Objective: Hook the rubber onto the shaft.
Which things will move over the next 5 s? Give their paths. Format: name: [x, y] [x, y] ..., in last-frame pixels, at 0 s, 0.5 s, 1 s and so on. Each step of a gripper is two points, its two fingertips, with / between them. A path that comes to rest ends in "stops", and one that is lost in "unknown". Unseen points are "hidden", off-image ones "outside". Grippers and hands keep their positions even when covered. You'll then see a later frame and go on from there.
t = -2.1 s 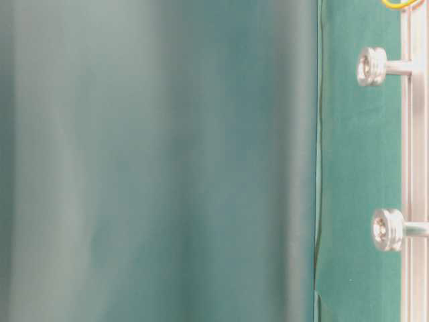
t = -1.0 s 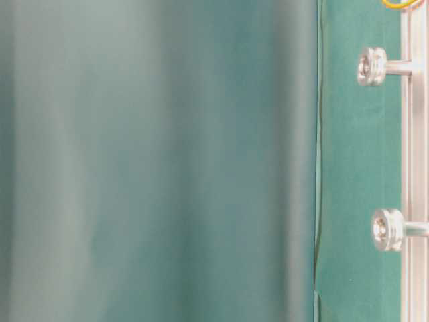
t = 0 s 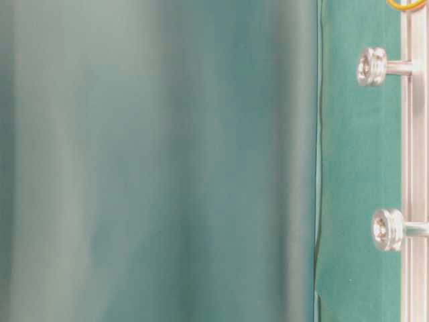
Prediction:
orange rubber band: [406, 3] [393, 3] [303, 7] [250, 8] [242, 12] [244, 38] [243, 63] [242, 68] [295, 65] [324, 66] [346, 68]
black robot gripper: outside outside outside outside outside [255, 0]/[253, 3] [254, 20]/[251, 30] [253, 26]/[251, 38] [312, 19]/[309, 30] [346, 18]/[343, 29] [373, 20]/[370, 31]

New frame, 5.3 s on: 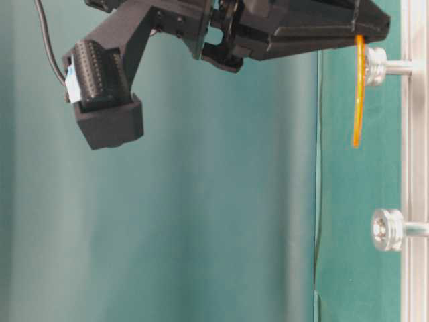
orange rubber band: [359, 70] [363, 68] [367, 65] [371, 59] [371, 67] [366, 81] [360, 96] [356, 97] [350, 97] [344, 100] [343, 110]
black robot gripper: [389, 21]/[387, 33] [395, 16]/[392, 28] [403, 10]/[399, 21] [411, 3]/[408, 13] [413, 12]/[410, 25] [405, 61]/[401, 73] [395, 119]/[390, 129] [388, 133]/[387, 130] [370, 150]/[371, 144] [351, 175]/[352, 169] [345, 199]/[346, 192]

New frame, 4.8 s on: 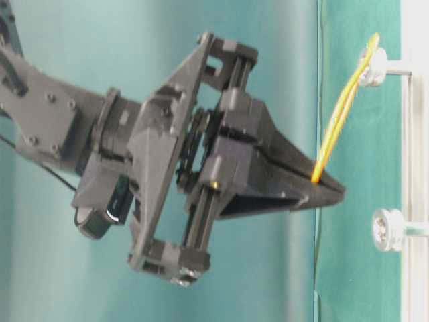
orange rubber band: [342, 109] [345, 111] [346, 109] [343, 120] [347, 132] [355, 139] [361, 148] [367, 152] [374, 155] [377, 160] [378, 161]
black robot gripper: [343, 197]/[345, 191] [347, 201]/[348, 195] [349, 197]/[349, 189] [341, 212]/[343, 205] [349, 232]/[351, 224] [365, 246]/[367, 237] [377, 262]/[379, 254] [388, 270]/[390, 260] [406, 274]/[407, 266] [412, 282]/[414, 273] [413, 283]/[415, 274]

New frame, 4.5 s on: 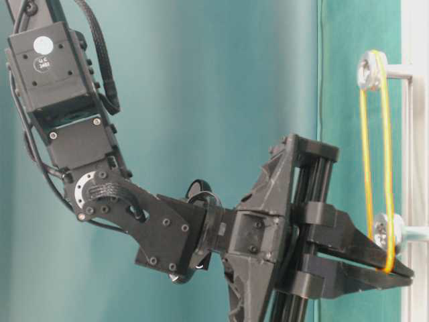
orange rubber band: [377, 160] [378, 161] [379, 162] [381, 162] [382, 161] [385, 160] [387, 159] [389, 157] [390, 155] stops
black robot gripper: [412, 282]/[414, 273] [413, 283]/[415, 274] [415, 284]/[416, 275] [418, 285]/[420, 276] [421, 284]/[422, 276] [428, 280]/[428, 272] [428, 273]/[428, 265] [428, 250]/[428, 242] [428, 227]/[428, 219] [428, 199]/[428, 191] [428, 192]/[428, 183]

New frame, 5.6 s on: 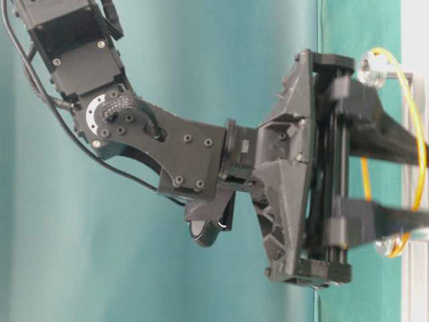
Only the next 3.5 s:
orange rubber band: [391, 152] [386, 152] [383, 152] stops
black robot gripper: [428, 220]/[428, 160] [428, 229]/[428, 156] [425, 224]/[418, 155] [400, 224]/[385, 155] [359, 225]/[350, 156] [319, 227]/[316, 156] [290, 174]/[281, 124] [272, 142]/[260, 104]

